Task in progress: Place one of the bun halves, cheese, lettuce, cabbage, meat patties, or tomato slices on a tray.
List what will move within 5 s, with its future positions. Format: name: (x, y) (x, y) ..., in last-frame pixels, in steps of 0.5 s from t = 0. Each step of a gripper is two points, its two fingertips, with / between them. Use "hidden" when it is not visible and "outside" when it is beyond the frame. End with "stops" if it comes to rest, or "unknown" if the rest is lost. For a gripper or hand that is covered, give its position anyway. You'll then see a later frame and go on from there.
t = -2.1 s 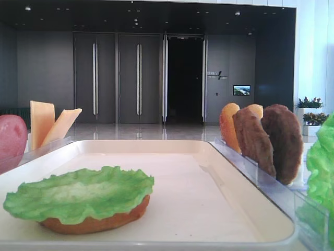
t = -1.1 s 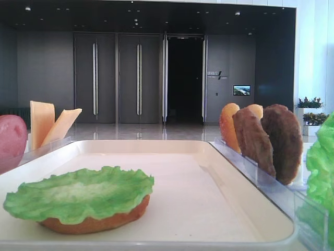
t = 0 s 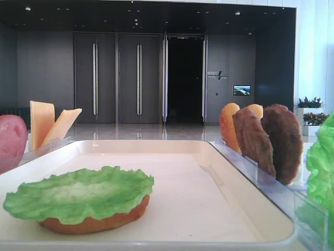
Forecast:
black robot gripper: outside outside outside outside outside outside (30, 85)/(1, 88) (24, 103)/(0, 105) (20, 125)/(0, 127) (19, 132)/(0, 133) (10, 133)/(0, 134)

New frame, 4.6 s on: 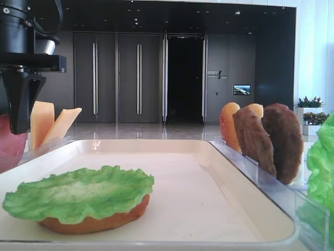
red tomato slice: (9, 144) (8, 144) (5, 144) (6, 87) (1, 77) hidden hidden hidden hidden hidden (114, 95)
black robot gripper: (19, 133)/(0, 134) (7, 133)/(0, 134) (3, 132)/(0, 133) (5, 70)/(0, 72) (0, 60)/(0, 63) outside outside outside outside outside (103, 72)/(90, 87)

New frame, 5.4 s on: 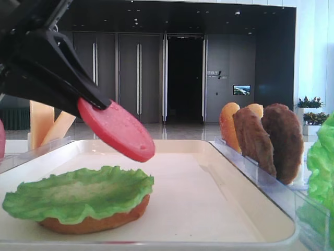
red tomato slice: (116, 129) (115, 132) (99, 155) (96, 160) (95, 160) (89, 168) (85, 179) (82, 187) stops
black robot gripper: (106, 106)/(91, 119) (105, 109)/(89, 122) (88, 132)/(69, 145) (85, 139)/(66, 152) (93, 129)/(64, 155) (99, 119)/(54, 163) (104, 90)/(58, 137) (76, 52)/(42, 76) (34, 29)/(15, 25) outside outside

